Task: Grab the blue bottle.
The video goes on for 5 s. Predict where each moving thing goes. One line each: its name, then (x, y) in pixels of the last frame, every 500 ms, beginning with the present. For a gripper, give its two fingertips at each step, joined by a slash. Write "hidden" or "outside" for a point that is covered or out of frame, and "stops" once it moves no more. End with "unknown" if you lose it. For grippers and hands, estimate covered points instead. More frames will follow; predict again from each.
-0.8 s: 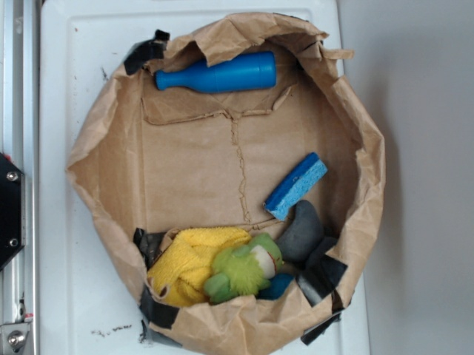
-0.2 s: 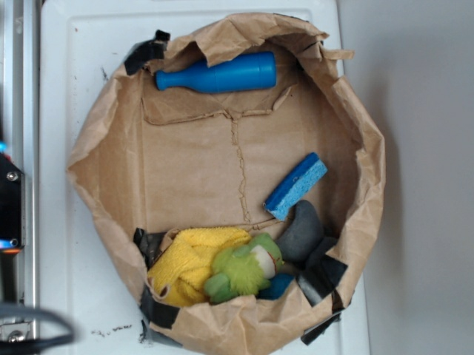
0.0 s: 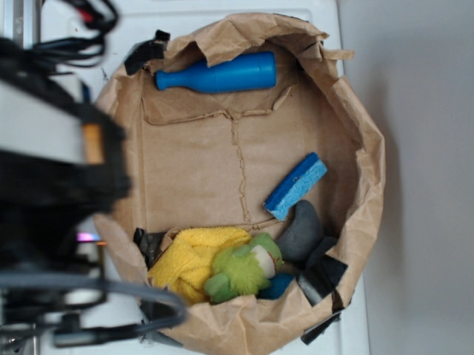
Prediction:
blue plastic bottle: (221, 74) hidden (221, 74) (221, 74) (221, 74) (221, 74) (221, 74) (221, 74) (222, 75) (221, 82) (198, 91)
black robot gripper: (63, 218)/(65, 152) (213, 202)/(216, 136) (241, 148)/(244, 87) (243, 142)/(246, 84) (246, 137)/(249, 80) (247, 126)/(250, 71) (247, 112)/(250, 59) (248, 101)/(250, 49) (251, 97)/(252, 53) (251, 100)/(252, 62) (228, 110)/(231, 69)

